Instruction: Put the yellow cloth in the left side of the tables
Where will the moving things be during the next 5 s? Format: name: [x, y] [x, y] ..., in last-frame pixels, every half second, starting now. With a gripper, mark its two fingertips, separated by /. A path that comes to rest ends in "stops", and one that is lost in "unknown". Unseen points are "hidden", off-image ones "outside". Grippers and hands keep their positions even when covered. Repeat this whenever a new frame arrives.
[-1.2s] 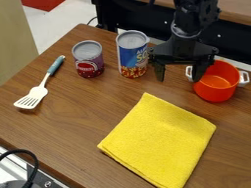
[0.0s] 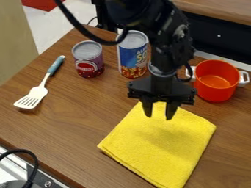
yellow cloth: [158, 141] [158, 141] [158, 141] [158, 139] [143, 133] [117, 124] [100, 122] [92, 123] stops
black robot gripper: [149, 117]/[168, 120] [155, 129]/[167, 131] [160, 142]/[166, 143] [159, 143]/[165, 144] [144, 137]/[150, 138] [117, 128]/[123, 129] [100, 124]/[105, 125] [91, 122]/[96, 123] [99, 110]/[104, 111] [117, 100]/[123, 100] [129, 94]/[135, 94]

